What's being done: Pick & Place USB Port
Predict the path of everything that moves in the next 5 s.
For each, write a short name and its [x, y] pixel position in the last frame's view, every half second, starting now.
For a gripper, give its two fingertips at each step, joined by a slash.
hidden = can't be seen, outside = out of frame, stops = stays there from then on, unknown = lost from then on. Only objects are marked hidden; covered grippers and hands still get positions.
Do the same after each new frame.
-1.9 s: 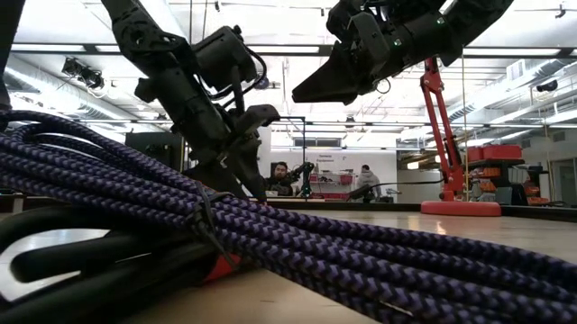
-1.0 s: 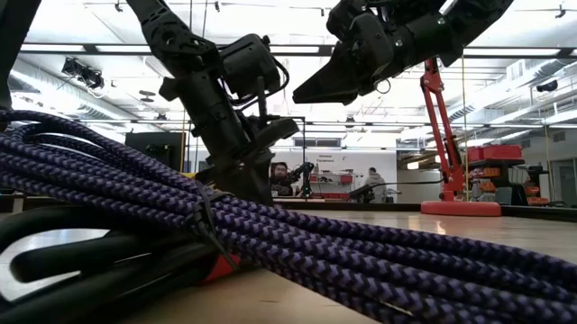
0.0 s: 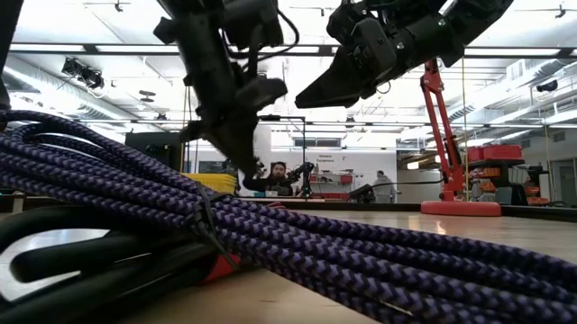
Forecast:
pink cable bundle: [245, 208] [245, 208] [246, 208] [247, 207] [251, 201] [219, 129] [216, 132] [216, 150] [214, 160] [210, 163] [206, 169]
robot's left gripper: [249, 175]/[249, 175] [246, 197]/[260, 193] [242, 211]/[260, 207] [238, 217]/[246, 217] [241, 199]/[242, 199] [217, 127]/[217, 127] [235, 118]/[235, 118] [224, 140]/[224, 140] [207, 158]/[207, 158] [208, 160]/[208, 160] [201, 169]/[201, 169]

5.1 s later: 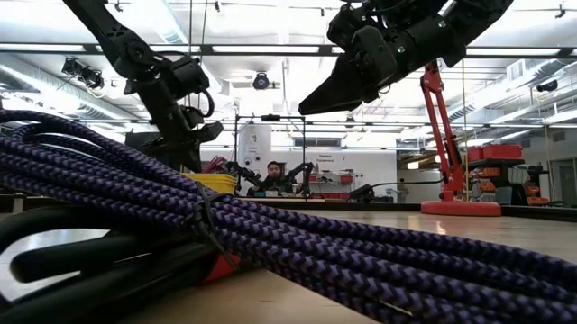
purple braided cable: [266, 229] [266, 229] [266, 229] [266, 229] [266, 229] [266, 229] [266, 230] [269, 229] [274, 215] [272, 221] [269, 226]
robot's left gripper: [198, 172]/[200, 171] [206, 165]/[214, 163] [229, 125]/[231, 114] [169, 78]/[160, 58] [114, 109]/[101, 87] [67, 137]/[44, 101] [19, 153]/outside [18, 204]/[5, 150] [24, 184]/[8, 123] [22, 157]/[3, 85] [27, 157]/[10, 86]

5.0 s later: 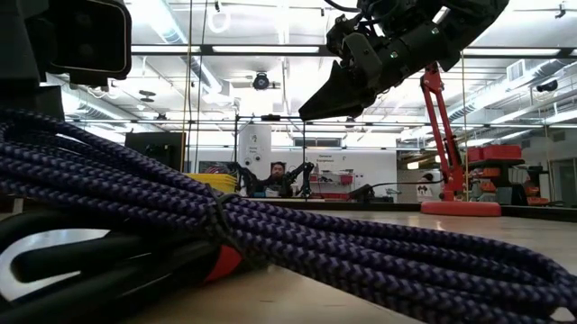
purple braided cable: [269, 227] [269, 227] [269, 228] [269, 231] [272, 236] [270, 239] [236, 283] stops
thick black cable with red strap: [137, 257] [137, 257] [137, 257] [137, 257] [135, 257] [136, 257] [151, 248] stops
robot's left gripper: [28, 157]/[11, 86] [44, 162]/[34, 97] [55, 155]/[44, 88] [18, 184]/outside [23, 169]/[1, 101] [26, 126]/outside outside [126, 180]/[108, 110] [213, 186]/[207, 142] [215, 170]/[206, 121] [215, 169]/[207, 120]
robot's right gripper: [300, 114]/[301, 117] [300, 114]/[301, 117] [300, 113]/[301, 117] [300, 114]/[301, 117] [301, 115]/[302, 118] [301, 115]/[302, 118] [301, 116]/[303, 120] [314, 131]/[314, 135] [405, 110]/[390, 123] [438, 218]/[412, 228] [413, 220]/[393, 227]

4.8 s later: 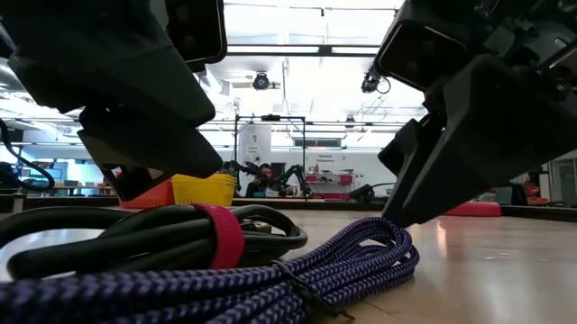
purple braided cable: [236, 283] [231, 282] [221, 282] [215, 284] [215, 284] [204, 283] [179, 279] [286, 184] [341, 53] hidden hidden
thick black cable with red strap: [147, 248] [147, 248] [147, 248] [147, 248] [147, 248] [143, 247] [132, 244] [140, 243] stops
robot's left gripper: [215, 169]/[207, 120] [216, 168]/[207, 119] [215, 168]/[207, 118] [215, 168]/[207, 118] [215, 168]/[207, 119] [218, 168]/[210, 119] [220, 168]/[212, 120] [235, 154]/[229, 107] [323, 53]/[331, 28] outside outside
robot's right gripper: [417, 219]/[396, 227] [408, 240]/[387, 246] [403, 250]/[395, 251] [371, 217]/[371, 217] [435, 229]/[409, 239] [391, 240]/[356, 254] [324, 283]/[322, 283] [373, 139]/[372, 140] [377, 34]/[377, 35] outside outside

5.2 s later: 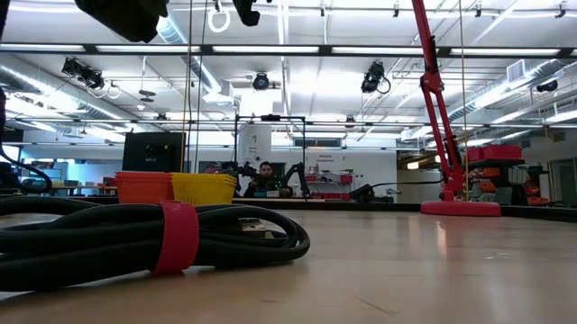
purple braided cable: hidden hidden [307, 9] [246, 67] [203, 118] [206, 138] [209, 162] [212, 171] stops
robot's left gripper: outside outside outside [256, 70]/[258, 69] [208, 108]/[210, 108] [206, 122]/[208, 122] [206, 158]/[208, 158] [211, 168]/[214, 168] [207, 165]/[220, 164] [216, 156]/[227, 153] [134, 115]/[134, 101]
robot's right gripper: outside outside outside outside outside/[359, 7] [344, 6]/[344, 14] [345, 2]/[344, 11] [347, 7]/[345, 15] [349, 17]/[347, 24] [346, 29]/[344, 37] [342, 28]/[342, 36]

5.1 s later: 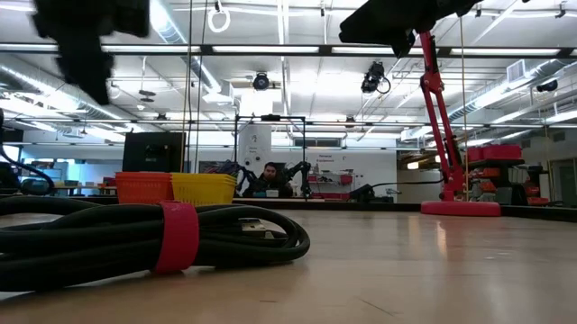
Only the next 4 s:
thin black USB cable: hidden hidden hidden hidden [36, 187] [59, 170] [96, 141] [134, 112] [150, 105]
robot's left gripper: [108, 105]/[105, 87] outside outside outside outside [87, 162]/[88, 161] [128, 103]/[131, 103] [132, 94]/[135, 95] [143, 107]/[146, 107]
robot's right gripper: [342, 29]/[341, 37] [341, 29]/[341, 37] [342, 29]/[341, 37] [342, 31]/[341, 38] [345, 38]/[344, 45] [360, 71]/[358, 77] [357, 63]/[355, 70] [356, 60]/[354, 68] [353, 54]/[352, 62]

